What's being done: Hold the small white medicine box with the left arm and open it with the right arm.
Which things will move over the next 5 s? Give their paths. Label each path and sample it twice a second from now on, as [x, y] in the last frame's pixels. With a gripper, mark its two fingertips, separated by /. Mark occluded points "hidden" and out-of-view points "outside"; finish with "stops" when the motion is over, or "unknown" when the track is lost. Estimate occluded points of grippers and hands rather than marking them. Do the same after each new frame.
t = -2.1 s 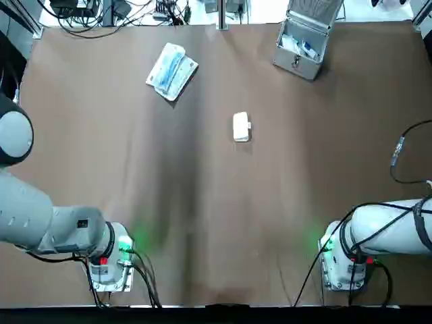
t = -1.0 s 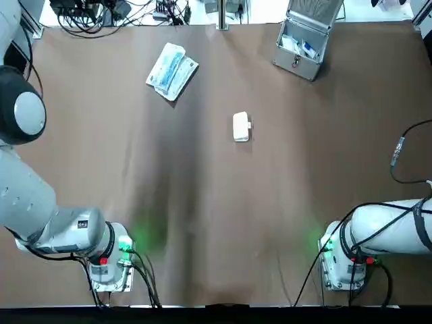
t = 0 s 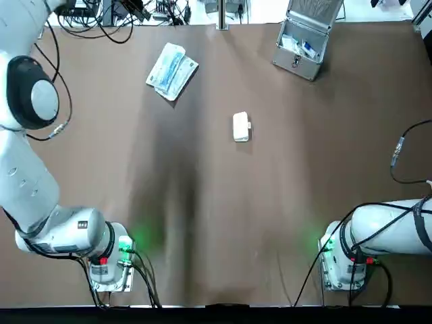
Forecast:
left gripper: [150, 16]/[142, 21] [164, 29]/[158, 35] [179, 41]/[174, 48] [193, 54]/[188, 65] [209, 67]/[202, 82] [223, 82]/[216, 100] [231, 98]/[224, 117] [235, 103]/[230, 124] [237, 105]/[232, 125] [238, 107]/[232, 126] [238, 109]/[232, 127]
right gripper: [374, 6]/[402, 4] [374, 6]/[402, 4] [374, 6]/[402, 5] [364, 16]/[390, 16] [343, 37]/[365, 38] [319, 59]/[338, 63] [304, 74]/[321, 79] [289, 87]/[300, 90] [278, 90]/[282, 93] [270, 97]/[272, 98] [264, 108]/[266, 109]

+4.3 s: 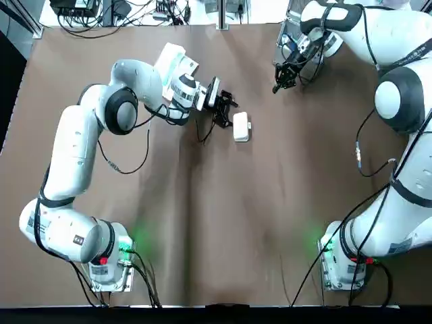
right gripper: [273, 91]/[275, 92] [267, 103]/[269, 104] [261, 114]/[263, 116] [255, 124]/[257, 125] [253, 126]/[255, 128] [250, 129]/[252, 130] [248, 130]/[250, 132] [247, 128]/[249, 130] [246, 127]/[248, 128] [244, 125]/[246, 127] [243, 123]/[244, 125]

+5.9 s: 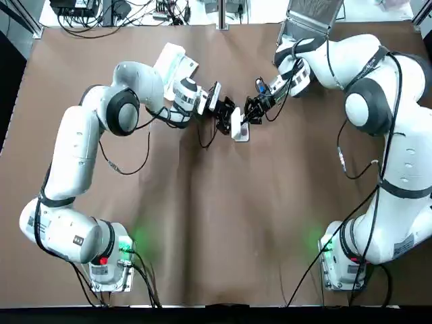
left gripper: [238, 113]/[233, 128] [233, 106]/[227, 123] [228, 99]/[220, 118] [210, 80]/[201, 98] [186, 59]/[179, 72] [162, 44]/[157, 52] [143, 37]/[139, 43] [133, 32]/[122, 43] [117, 32]/[100, 41] [105, 32]/[84, 37] [96, 26]/[74, 30]
right gripper: [240, 123]/[242, 124] [239, 122]/[241, 124] [238, 121]/[240, 123] [232, 123]/[234, 125] [228, 127]/[230, 129] [226, 131]/[228, 133] [225, 130]/[227, 132] [226, 122]/[228, 124] [237, 103]/[240, 104] [274, 71]/[277, 72] [302, 49]/[304, 50]

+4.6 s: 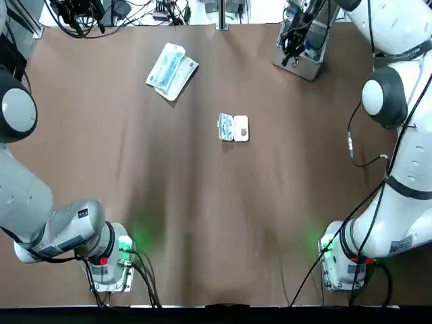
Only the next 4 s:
left gripper: [103, 32]/[82, 36] [96, 25]/[74, 30] [94, 23]/[72, 27] [106, 16]/[84, 20] [99, 17]/[75, 20] [95, 14]/[72, 17] [94, 12]/[71, 15] [93, 10]/[70, 13] [92, 8]/[70, 11]
right gripper: [282, 64]/[285, 65] [305, 44]/[310, 46] [321, 24]/[336, 24] [335, 4]/[358, 6] outside outside outside outside [367, 3]/[395, 1]

